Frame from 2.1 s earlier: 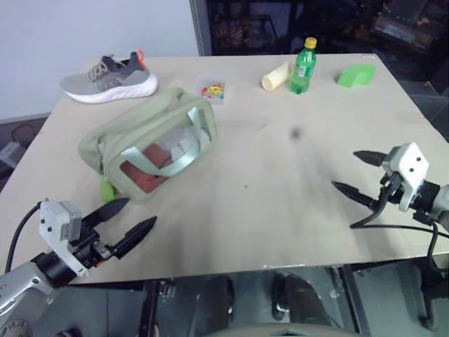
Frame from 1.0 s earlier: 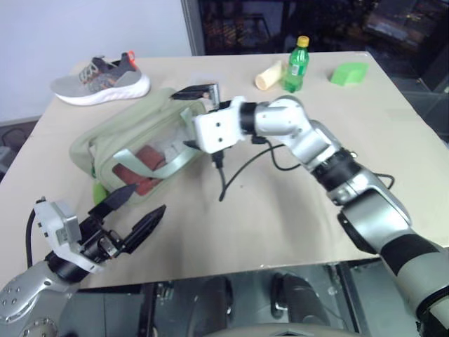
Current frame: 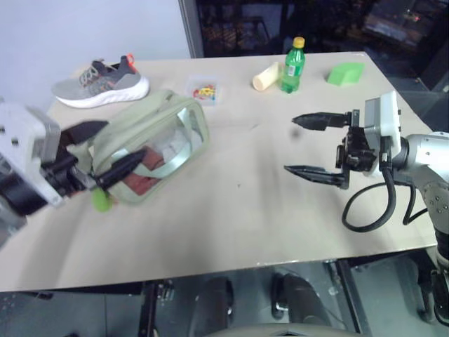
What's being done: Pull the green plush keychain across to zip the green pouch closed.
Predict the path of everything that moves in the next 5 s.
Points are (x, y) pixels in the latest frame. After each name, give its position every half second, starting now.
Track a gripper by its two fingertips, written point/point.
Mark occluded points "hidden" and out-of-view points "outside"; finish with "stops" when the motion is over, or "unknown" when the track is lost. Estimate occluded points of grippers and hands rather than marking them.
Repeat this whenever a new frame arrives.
green zippered pouch: (141, 146) (145, 144) (153, 141) (195, 135) (231, 156) (230, 158) (229, 160) (232, 154) (235, 147) (234, 143) (236, 141)
green plush keychain: (102, 199) (105, 197) (111, 192) (138, 173) (164, 167) (164, 167) (164, 166) (167, 159) (171, 150) (175, 143) (177, 144)
left gripper: (109, 122)/(147, 150) (114, 104)/(148, 129) (149, 111)/(173, 134) (194, 116)/(204, 126) (224, 134)/(229, 153) (177, 159)/(192, 184) (131, 184)/(156, 215) (136, 175)/(162, 199) (136, 162)/(165, 179) (142, 152)/(173, 167) (152, 152)/(181, 168)
right gripper: (291, 120)/(283, 167) (283, 119)/(271, 166) (289, 128)/(278, 177) (293, 126)/(279, 175) (294, 120)/(279, 168) (269, 122)/(258, 167) (243, 123)/(237, 167) (244, 128)/(240, 158) (247, 136)/(246, 151) (247, 139)/(246, 148) (254, 115)/(247, 138)

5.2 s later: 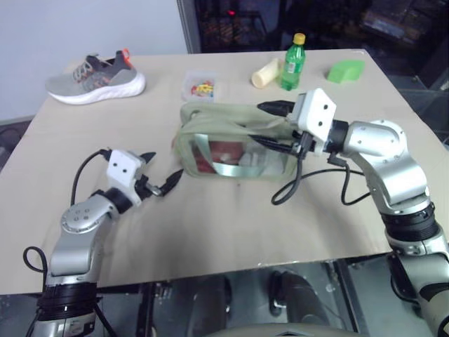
green plush keychain: (178, 145) (181, 144) (180, 145) (182, 145) (183, 147) (185, 138) (190, 114) (194, 91) (202, 95) (204, 95) (207, 94)
left gripper: (156, 152)/(184, 168) (156, 144)/(184, 162) (157, 142)/(184, 159) (161, 139)/(187, 159) (171, 136)/(191, 162) (178, 126)/(192, 152) (182, 106)/(190, 120) (187, 85)/(187, 88) (170, 73)/(182, 96) (153, 117)/(176, 138) (160, 144)/(184, 162)
right gripper: (257, 106)/(248, 135) (259, 103)/(247, 143) (247, 117)/(242, 138) (241, 127)/(241, 134) (242, 130)/(242, 136) (241, 132)/(241, 137) (238, 131)/(238, 136) (235, 131)/(235, 136) (236, 124)/(234, 142) (270, 135)/(261, 172) (294, 148)/(280, 194)

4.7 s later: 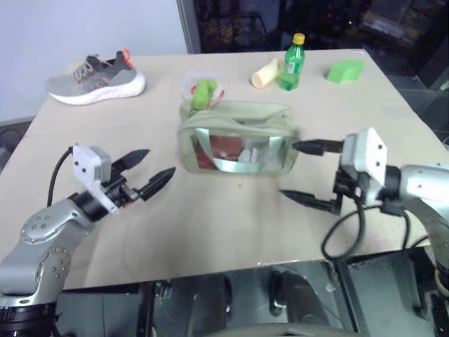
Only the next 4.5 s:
green plush keychain: (204, 94) (209, 93) (210, 93) (210, 93) (211, 93) (212, 91) (216, 82) (223, 62) (301, 88) (307, 129)
left gripper: (149, 150)/(176, 167) (166, 140)/(189, 159) (175, 139)/(192, 153) (181, 139)/(192, 148) (187, 140)/(192, 142) (187, 140)/(193, 142) (186, 140)/(193, 142) (184, 141)/(191, 142) (178, 140)/(185, 141) (177, 140)/(184, 140)
right gripper: (291, 145)/(279, 190) (296, 150)/(281, 197) (285, 130)/(268, 176) (274, 108)/(256, 154) (262, 87)/(243, 131) (237, 78)/(208, 103) (227, 73)/(205, 85) (230, 57)/(223, 62) (305, 84)/(301, 87) (309, 129)/(305, 132)

